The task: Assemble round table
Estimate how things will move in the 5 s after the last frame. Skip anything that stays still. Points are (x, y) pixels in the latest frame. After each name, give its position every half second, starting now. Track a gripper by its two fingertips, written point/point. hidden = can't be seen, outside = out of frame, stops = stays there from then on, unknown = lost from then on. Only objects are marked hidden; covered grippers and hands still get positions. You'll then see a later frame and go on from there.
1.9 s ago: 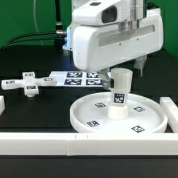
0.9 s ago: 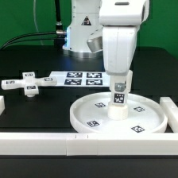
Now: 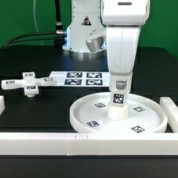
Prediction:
gripper: (121, 87)/(122, 80) (115, 86)/(125, 80) (112, 85)/(127, 81) (107, 84)/(128, 83) (109, 83)/(128, 84) (112, 82)/(125, 86) (117, 81)/(125, 87) (114, 80)/(134, 87) (106, 83)/(136, 86) (106, 83)/(139, 82) (109, 86)/(138, 80)

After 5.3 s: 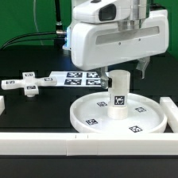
gripper: (110, 87)/(135, 79) (114, 88)/(129, 79) (119, 90)/(123, 79) (121, 91)/(116, 80) (119, 89)/(116, 82) (118, 89)/(121, 82) (112, 88)/(124, 82) (109, 86)/(128, 84) (108, 85)/(129, 85) (112, 83)/(129, 87) (106, 83)/(137, 86)

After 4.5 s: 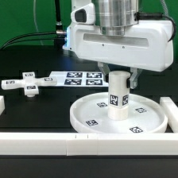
gripper: (112, 83)/(129, 87) (106, 83)/(137, 86) (104, 85)/(137, 84) (110, 86)/(137, 80) (113, 88)/(131, 79) (120, 90)/(126, 79) (120, 91)/(122, 79) (120, 88)/(121, 81) (117, 88)/(126, 81) (111, 86)/(129, 83) (109, 85)/(129, 84)

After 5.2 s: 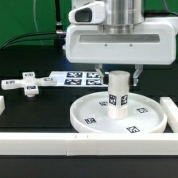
gripper: (109, 84)/(129, 84) (111, 83)/(131, 86) (110, 83)/(124, 87) (113, 82)/(125, 88) (110, 69)/(136, 72) (107, 64)/(134, 66) (83, 61)/(112, 59) (66, 67)/(96, 64) (55, 67)/(85, 63) (49, 69)/(72, 63) (35, 70)/(55, 63)

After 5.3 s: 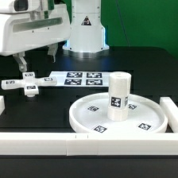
white cross-shaped table base: (29, 83) (29, 83) (29, 83) (29, 83) (29, 83) (29, 83) (29, 83) (30, 83) (31, 82) (46, 69) (85, 56)
gripper: (27, 70)/(47, 63) (22, 74)/(41, 66) (21, 77)/(40, 69) (20, 81)/(39, 73) (21, 84)/(39, 75) (21, 86)/(39, 77) (21, 87)/(39, 78) (22, 88)/(38, 80) (24, 87)/(36, 80) (39, 74)/(53, 68) (82, 54)/(99, 49)

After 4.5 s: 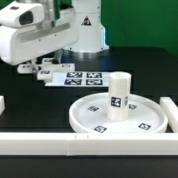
white cross-shaped table base: (46, 69) (85, 56) (103, 51) (109, 51) (116, 52) (117, 55) (119, 58) (120, 62) (120, 66) (119, 69) (119, 70)
gripper: (39, 74)/(53, 68) (82, 54)/(99, 49) (92, 56)/(108, 51) (107, 55)/(123, 49) (109, 57)/(124, 50) (111, 62)/(127, 56) (110, 64)/(126, 58) (113, 65)/(128, 59) (112, 70)/(127, 64) (111, 75)/(126, 68) (111, 75)/(126, 68)

